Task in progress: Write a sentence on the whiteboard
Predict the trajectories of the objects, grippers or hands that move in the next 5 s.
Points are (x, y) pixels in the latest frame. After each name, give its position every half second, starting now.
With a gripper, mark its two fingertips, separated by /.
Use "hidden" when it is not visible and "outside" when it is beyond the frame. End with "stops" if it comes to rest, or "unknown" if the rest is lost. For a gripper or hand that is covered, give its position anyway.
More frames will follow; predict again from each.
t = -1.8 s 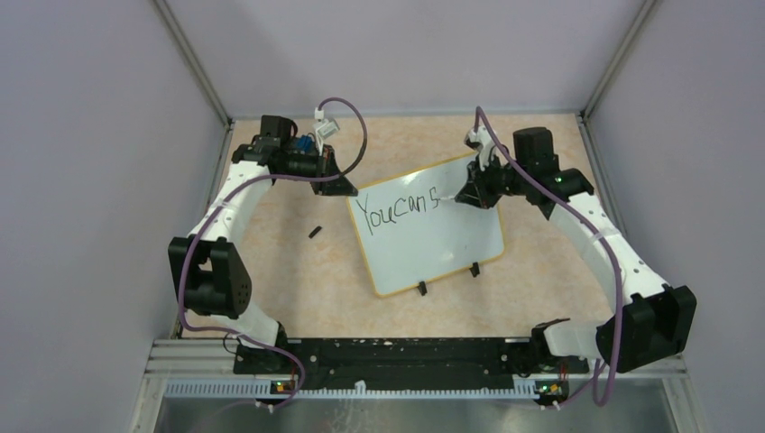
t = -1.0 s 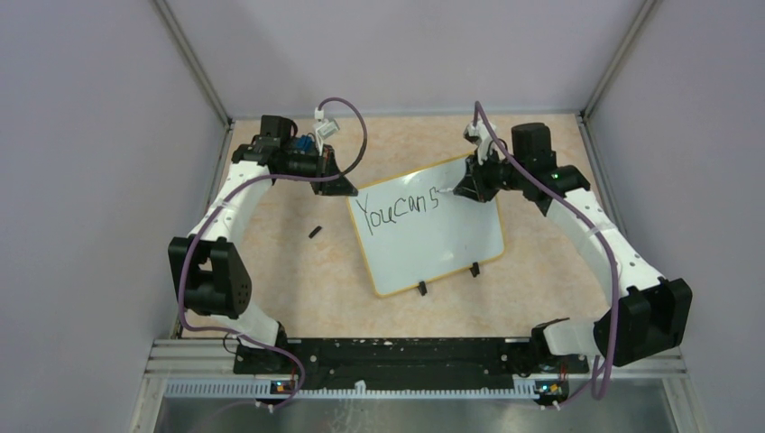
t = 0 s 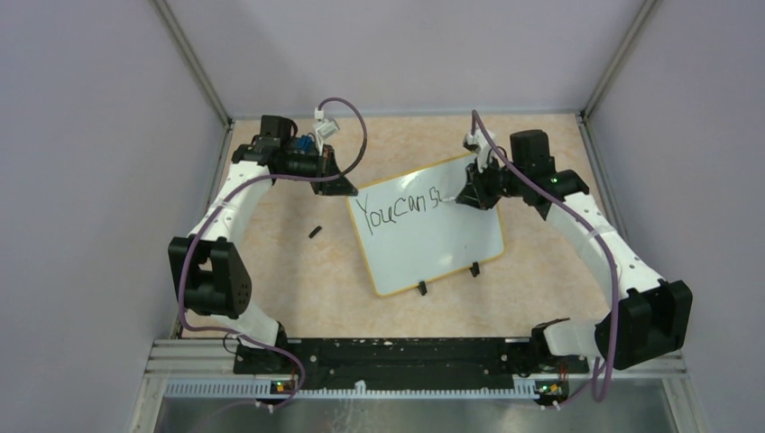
white marker pen: (459, 199) (461, 197) (463, 189) (463, 198) (466, 195) (467, 189) (466, 188) (466, 192) (467, 198) (471, 190) (475, 186)
robot's right gripper: (458, 198)/(459, 197) (461, 197)/(462, 196) (461, 188)/(462, 187) (462, 198)/(463, 197) (464, 191)/(465, 190) (466, 188)/(467, 187) (464, 187)/(465, 187) (464, 195)/(464, 194) (466, 197)/(467, 197) (468, 189)/(469, 188) (474, 185)/(475, 184)

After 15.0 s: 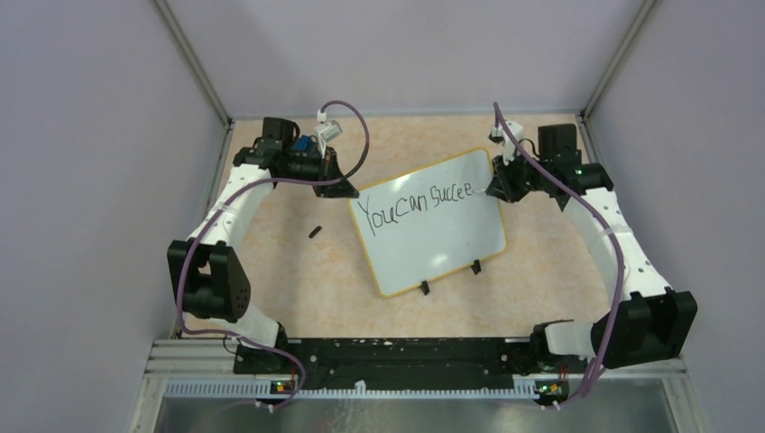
white marker pen: (490, 190) (494, 185) (491, 182) (492, 186) (494, 185) (495, 171) (494, 177) (494, 187) (490, 190) (475, 199) (438, 238)
robot's right gripper: (489, 190)/(490, 189) (493, 185)/(494, 184) (490, 181)/(491, 180) (490, 190)/(491, 189) (492, 185)/(493, 184) (492, 170)/(494, 170) (492, 175)/(493, 174) (492, 187)/(493, 186) (495, 191)/(496, 190) (467, 196)/(468, 195) (435, 236)/(435, 235)

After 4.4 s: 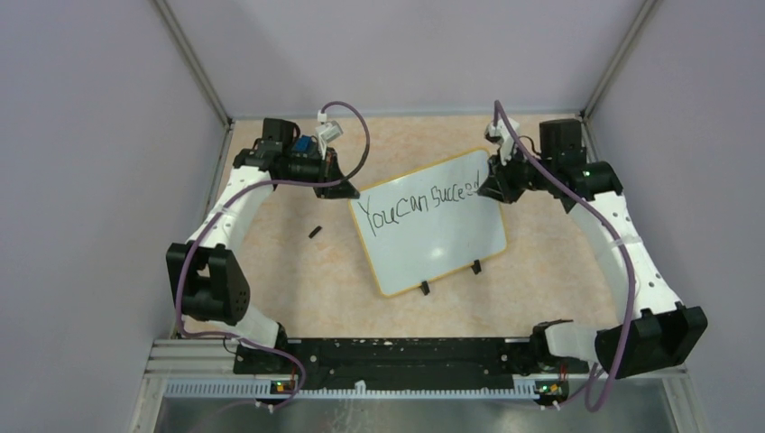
white marker pen: (483, 191) (445, 230) (433, 248) (422, 256) (415, 255) (414, 251) (418, 261) (418, 259) (417, 255) (417, 253) (422, 258)
robot's right gripper: (479, 190)/(479, 189) (438, 230)/(439, 229) (432, 252)/(432, 251) (419, 251)/(420, 250) (412, 253)/(413, 252) (412, 249)/(413, 248) (416, 259)/(416, 258) (416, 260)/(417, 258) (413, 252)/(413, 251) (416, 247)/(417, 246) (422, 256)/(423, 254)

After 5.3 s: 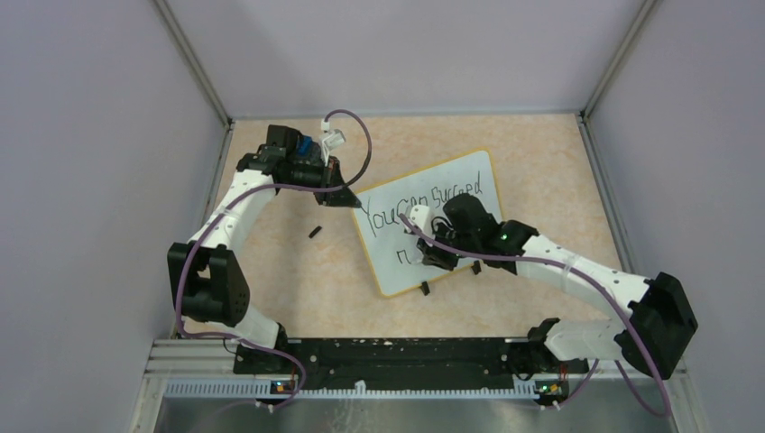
white marker pen: (426, 261) (428, 255) (427, 250) (426, 253) (430, 257) (433, 253) (430, 249) (428, 250) (432, 247) (436, 246) (440, 255)
robot's right gripper: (424, 259)/(425, 258) (427, 251)/(428, 250) (425, 248)/(426, 247) (424, 249)/(424, 247) (427, 256)/(428, 254) (432, 251)/(432, 250) (427, 247)/(427, 246) (427, 248)/(427, 247) (434, 242)/(435, 241) (433, 243)/(433, 242) (439, 255)/(439, 254)

